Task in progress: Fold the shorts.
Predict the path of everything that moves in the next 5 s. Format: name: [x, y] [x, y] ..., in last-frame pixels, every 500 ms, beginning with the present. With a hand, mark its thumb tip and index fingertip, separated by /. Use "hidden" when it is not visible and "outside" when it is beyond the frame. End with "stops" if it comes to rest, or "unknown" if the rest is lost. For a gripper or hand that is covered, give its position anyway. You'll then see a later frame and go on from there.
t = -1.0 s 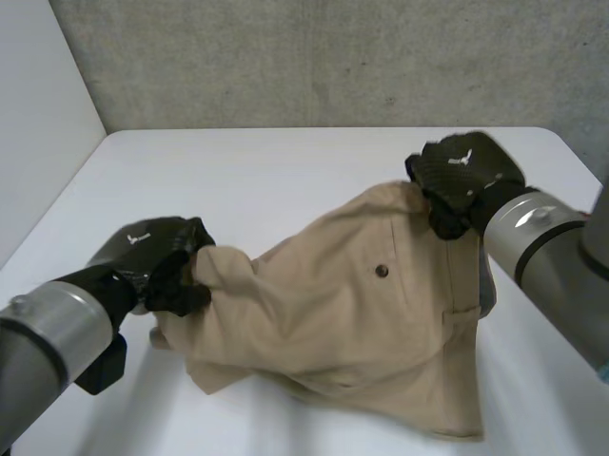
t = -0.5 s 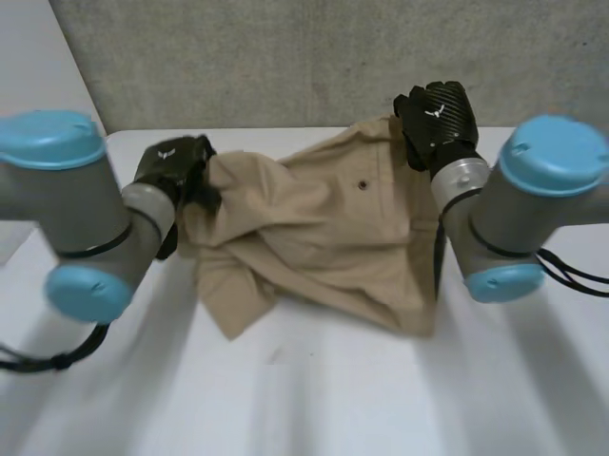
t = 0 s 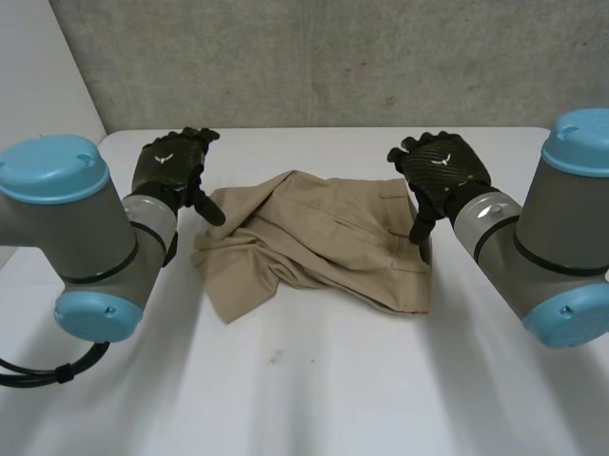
khaki shorts: [314, 242] [314, 242] [301, 195] [288, 147] [308, 233] [318, 255] [319, 255] [319, 254] [319, 252] [322, 271] [329, 320]
left robot hand: [221, 221]/[217, 136] [237, 236]/[241, 182] outside outside [187, 116]/[187, 85] [195, 119]/[190, 35] [217, 317]/[228, 246] [219, 380]/[233, 317] [215, 353]/[225, 292] [207, 374]/[218, 321] [188, 424]/[201, 382]
right robot hand: [416, 239]/[391, 157] [380, 253]/[372, 205] outside outside [444, 133]/[428, 95] [430, 162]/[414, 87] [448, 282]/[417, 219] [452, 306]/[427, 271] [447, 291]/[430, 266] [464, 310]/[445, 284] [505, 379]/[470, 347]

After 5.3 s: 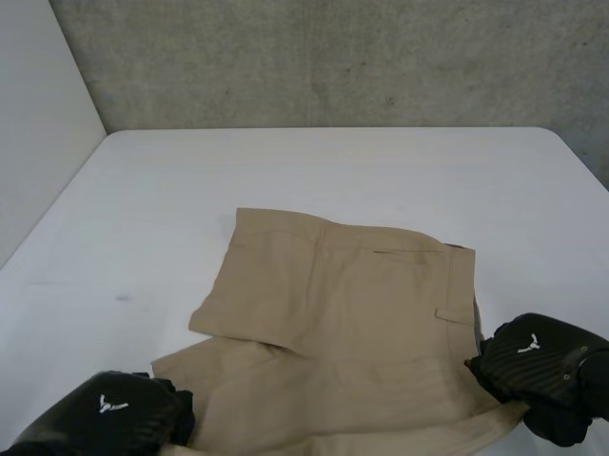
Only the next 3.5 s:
khaki shorts: [333, 350] [335, 301] [339, 279] [350, 277] [362, 279] [363, 280] [331, 300] [331, 302]
left robot hand: [177, 454]/[190, 418] [211, 286]/[229, 252] [248, 228]/[265, 176] [250, 245]/[269, 169] [239, 277]/[256, 191] [230, 287]/[246, 194] [224, 275]/[238, 178] [292, 309]/[305, 222]
right robot hand: [529, 420]/[485, 385] [485, 310]/[464, 283] [481, 241]/[469, 186] [496, 246]/[486, 187] [511, 286]/[503, 254] [418, 289]/[401, 265] [301, 363]/[229, 297] [364, 299]/[338, 223]

